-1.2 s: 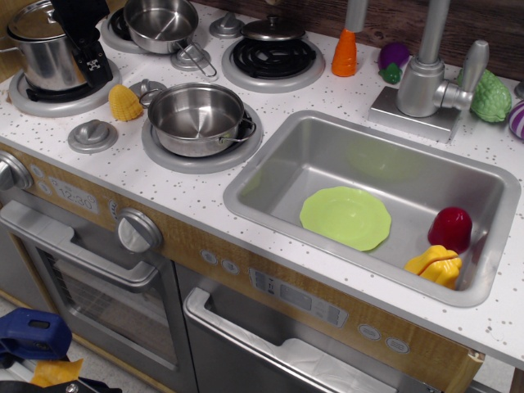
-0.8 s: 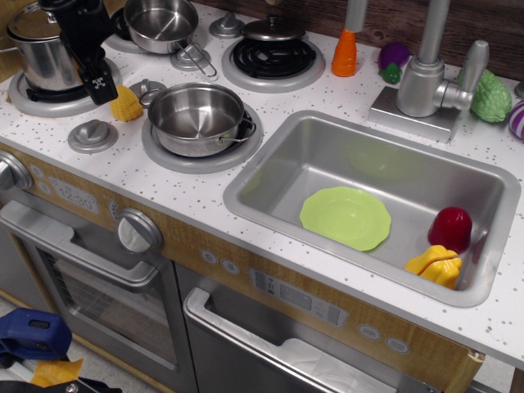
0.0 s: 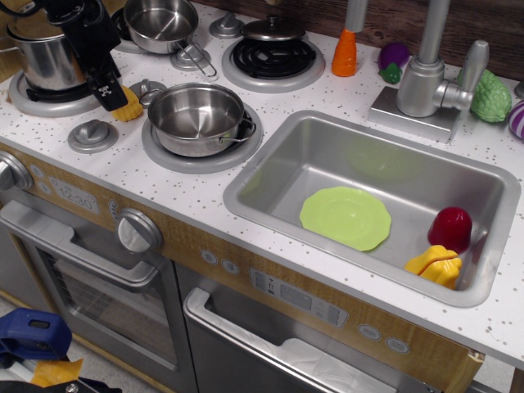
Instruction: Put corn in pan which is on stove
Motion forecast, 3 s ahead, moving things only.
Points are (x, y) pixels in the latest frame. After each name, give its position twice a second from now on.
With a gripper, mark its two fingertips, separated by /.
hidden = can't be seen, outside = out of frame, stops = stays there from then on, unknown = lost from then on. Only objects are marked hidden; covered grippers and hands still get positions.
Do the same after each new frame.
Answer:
yellow toy corn: (125, 103) (121, 102) (121, 106) (120, 94) (114, 66) (165, 86) (199, 115)
black robot gripper: (117, 107)/(109, 81) (120, 105)/(113, 86) (124, 109)/(117, 97) (127, 96)/(120, 84) (124, 68)/(115, 56) (171, 74)/(152, 55) (201, 99)/(172, 69)

